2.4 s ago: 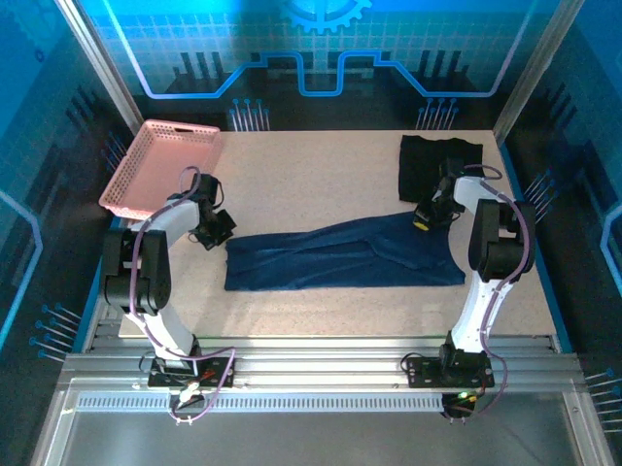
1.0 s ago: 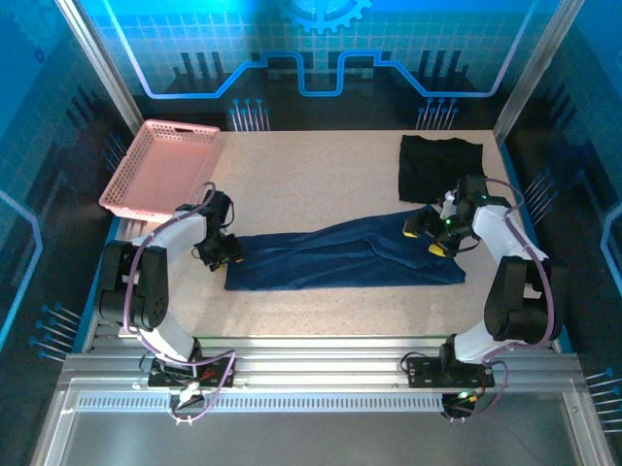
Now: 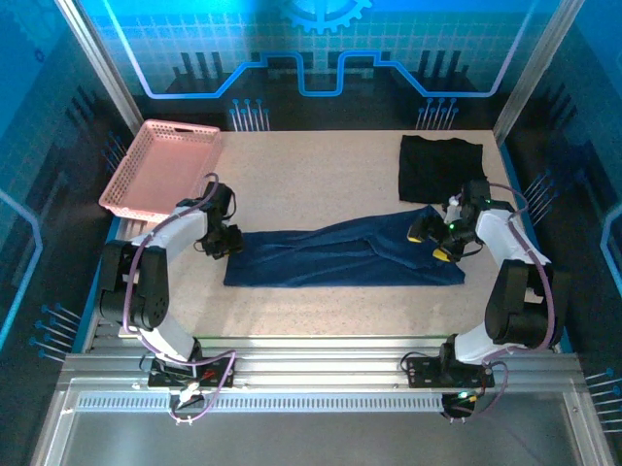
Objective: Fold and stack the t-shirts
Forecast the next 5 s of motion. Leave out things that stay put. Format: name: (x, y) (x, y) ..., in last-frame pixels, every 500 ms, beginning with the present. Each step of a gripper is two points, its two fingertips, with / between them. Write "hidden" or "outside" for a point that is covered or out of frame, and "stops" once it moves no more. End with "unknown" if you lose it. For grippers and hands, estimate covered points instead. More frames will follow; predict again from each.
navy blue t-shirt: (352, 253) (352, 253) (352, 253) (352, 253) (352, 252) (352, 249) (352, 243) (351, 238) (350, 234) (350, 234) (350, 241)
robot's left gripper: (228, 253)/(238, 250) (233, 253)/(235, 252) (235, 232)/(235, 232) (235, 231)/(236, 231) (235, 229)/(235, 229) (234, 220)/(234, 220) (231, 212)/(231, 212) (227, 205)/(227, 205) (225, 202)/(226, 202) stops
robot's right gripper: (411, 238)/(433, 253) (414, 239)/(435, 254) (430, 244)/(451, 260) (432, 252)/(445, 264) (439, 250)/(440, 251) (443, 194)/(444, 195) (434, 171)/(434, 172) (430, 157)/(431, 157) (430, 151)/(431, 151) (428, 144)/(429, 144) (433, 177)/(433, 177)

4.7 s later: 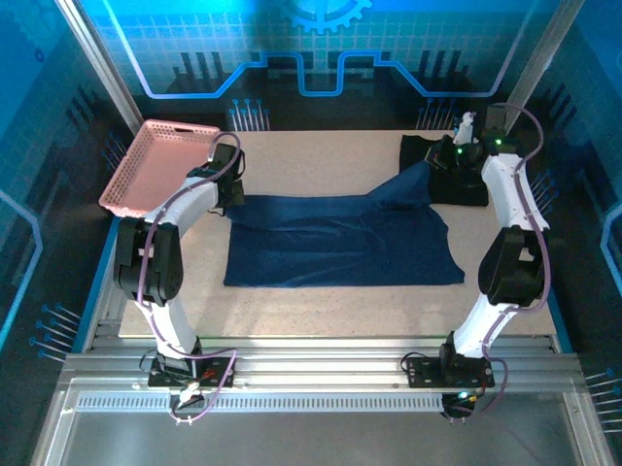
navy blue t-shirt: (350, 236) (349, 244) (349, 250) stops
robot's left gripper: (224, 198)/(224, 198) (222, 212)/(222, 212) (221, 230)/(221, 230) (224, 241)/(225, 241) (207, 240)/(235, 238) (278, 231)/(313, 233) (304, 244)/(337, 249) (311, 251)/(344, 255) (334, 265)/(364, 266) (353, 264)/(381, 261) (360, 267)/(385, 262)
robot's right gripper: (428, 159)/(428, 159) (435, 191)/(436, 191) (439, 226)/(439, 226) (436, 256)/(437, 256) (433, 257)/(448, 269) (390, 263)/(411, 262) (400, 265)/(411, 263) (398, 256)/(399, 256) (394, 257)/(394, 257) (384, 253)/(390, 258) (409, 263)/(420, 270)

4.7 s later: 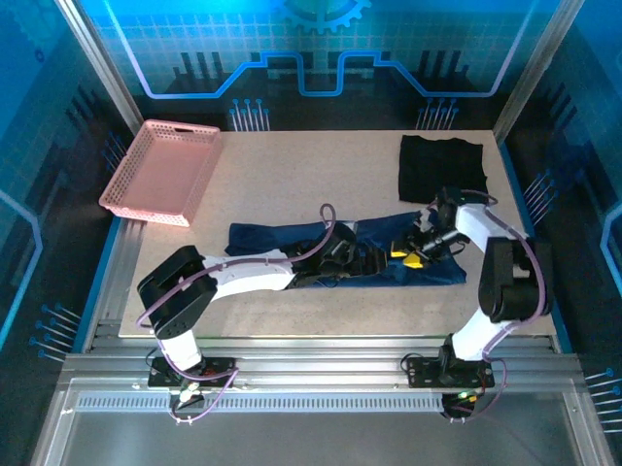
robot's right gripper: (392, 254)/(404, 262) (408, 278)/(419, 285) (402, 277)/(412, 283) (403, 276)/(416, 284) (399, 274)/(407, 280) (403, 279)/(404, 279) (405, 264)/(411, 268) (402, 277)/(411, 283) (402, 279)/(409, 284) (405, 278)/(405, 278) (414, 250)/(414, 251)

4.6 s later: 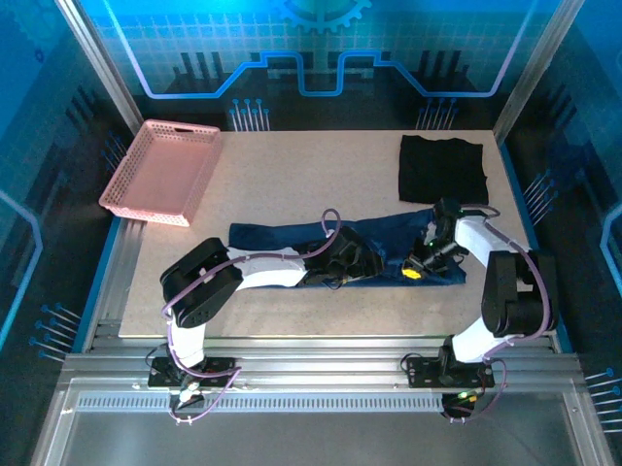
robot's left gripper: (353, 274)/(377, 267) (359, 262)/(381, 252) (364, 260)/(386, 250) (380, 260)/(393, 254) (392, 261)/(405, 258) (392, 259)/(405, 258) (395, 255)/(400, 255) (388, 257)/(390, 257) (383, 255)/(385, 255) (372, 269)/(373, 269) (361, 277)/(375, 278)
robot's right gripper: (405, 273)/(406, 273) (417, 245)/(418, 246) (427, 236)/(427, 236) (427, 225)/(428, 225) (426, 226)/(427, 227) (425, 228)/(426, 228) (423, 228)/(423, 229) (423, 230)/(423, 231) (429, 240)/(429, 240) (426, 264)/(426, 264) (423, 280)/(427, 283)

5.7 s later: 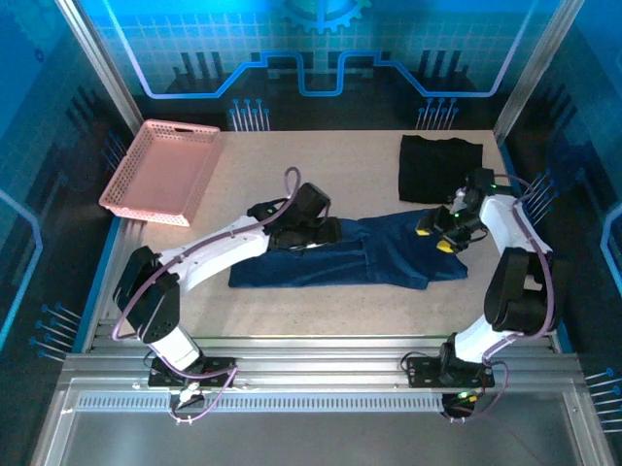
navy blue t-shirt: (352, 251) (352, 251) (342, 248) (309, 229) (301, 222) (294, 216) (295, 216) (319, 217) (343, 219) stops
robot's left gripper: (310, 239)/(335, 234) (251, 260)/(272, 253) (231, 284)/(253, 276) (239, 306)/(262, 297) (287, 305)/(313, 298) (237, 246)/(258, 232) (238, 260)/(249, 256) (283, 284)/(294, 283) (368, 274)/(387, 271) (272, 238)/(290, 227) (279, 279)/(295, 271)
robot's right gripper: (420, 233)/(437, 245) (399, 251)/(416, 259) (392, 241)/(409, 249) (356, 199)/(375, 205) (321, 152)/(336, 167) (342, 134)/(363, 143) (332, 202)/(340, 205) (346, 185)/(354, 190) (372, 172)/(390, 183) (375, 216)/(396, 229) (354, 291)/(373, 304)

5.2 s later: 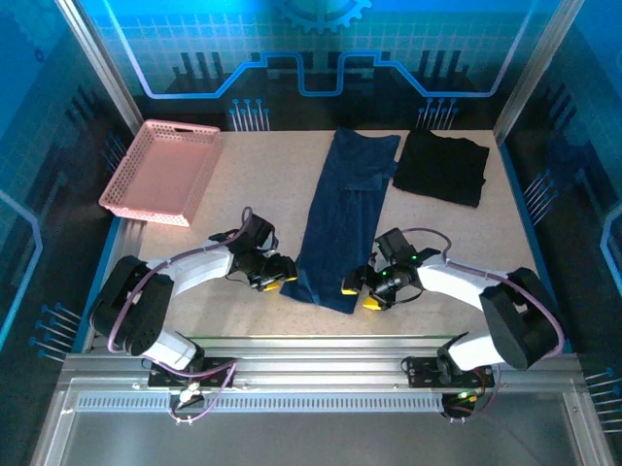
navy blue t-shirt: (343, 219) (343, 226) (344, 232) (345, 229) (348, 213) (350, 202) (349, 198) (348, 197) (348, 196) (349, 195) (349, 191)
robot's left gripper: (279, 284)/(294, 277) (284, 286)/(287, 285) (302, 300)/(302, 300) (309, 272)/(310, 272) (314, 203)/(314, 202) (312, 194)/(312, 194) (315, 183)/(316, 182) (301, 144)/(310, 130) (326, 191)/(330, 189) (336, 218)/(338, 217) (324, 174)/(330, 169)
robot's right gripper: (345, 291)/(363, 302) (347, 301)/(348, 302) (357, 306)/(358, 306) (370, 288)/(371, 289) (381, 228)/(382, 229) (379, 211)/(379, 211) (375, 203)/(379, 206) (382, 145)/(390, 163) (367, 199)/(368, 200) (357, 215)/(358, 215) (358, 176)/(363, 181)

